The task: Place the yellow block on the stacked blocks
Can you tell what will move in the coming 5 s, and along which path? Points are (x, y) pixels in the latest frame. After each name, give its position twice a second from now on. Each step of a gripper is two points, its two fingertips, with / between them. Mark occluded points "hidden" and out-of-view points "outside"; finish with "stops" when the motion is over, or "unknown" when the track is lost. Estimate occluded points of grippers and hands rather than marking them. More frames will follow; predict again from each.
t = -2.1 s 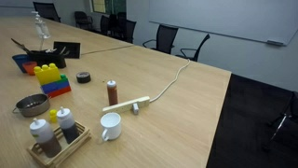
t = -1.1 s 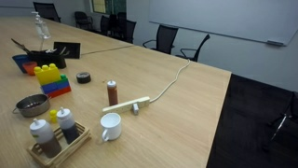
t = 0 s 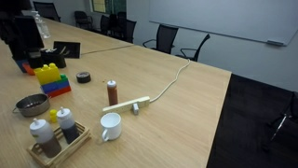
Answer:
gripper: (38, 67)/(22, 60) (41, 66)/(24, 59) (54, 81)/(36, 73) (58, 82)/(40, 74) (60, 90)/(43, 82) (62, 103)/(49, 93) (62, 107)/(52, 96) (53, 119)/(50, 106) (53, 120)/(51, 109) (58, 117)/(55, 107) (57, 118)/(54, 108)

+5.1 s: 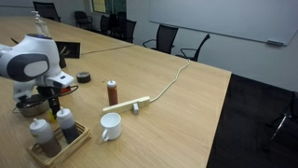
small yellow block: (54, 116) (54, 115) (57, 103) (63, 88) (72, 76) (74, 69) (74, 67) (74, 68) (70, 68) (67, 69) (64, 69)
gripper: (57, 118)/(54, 108) (57, 117)/(56, 113) (60, 107)/(58, 103) (69, 90)/(66, 87) (78, 78)/(74, 76) (77, 70)/(72, 68) (81, 69)/(77, 68) (78, 71)/(74, 70) (76, 71)/(73, 70) (71, 73)/(68, 71) (69, 72)/(66, 70)

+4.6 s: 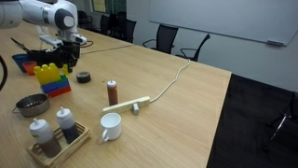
small yellow block: (66, 70) (64, 69) (63, 70) (62, 72) (64, 71) (67, 69) (67, 68) (67, 67) (71, 67) (77, 67) (82, 68)
multicoloured block stack: (53, 81) (53, 81) (53, 81) (53, 81) (55, 79) (57, 76) (57, 75) (58, 74) (63, 73) (69, 73) (74, 73)
black tape roll: (83, 77) (83, 77) (83, 77) (83, 77) (83, 77) (83, 77) (83, 77) (83, 77) (84, 77) (88, 77) (93, 76)
gripper: (71, 73)/(67, 71) (69, 72)/(65, 70) (67, 74)/(63, 72) (66, 76)/(63, 73) (68, 75)/(65, 73) (74, 75)/(71, 72) (73, 75)/(70, 72) (73, 73)/(71, 70) (75, 72)/(73, 70) (85, 72)/(83, 69) (88, 72)/(88, 70)

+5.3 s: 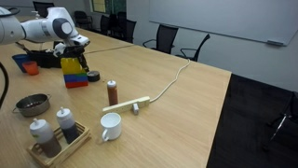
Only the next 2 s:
gripper: (88, 72)/(88, 70) (88, 75)/(86, 70) (88, 71)/(86, 65) (93, 63)/(90, 57) (95, 57)/(92, 51)

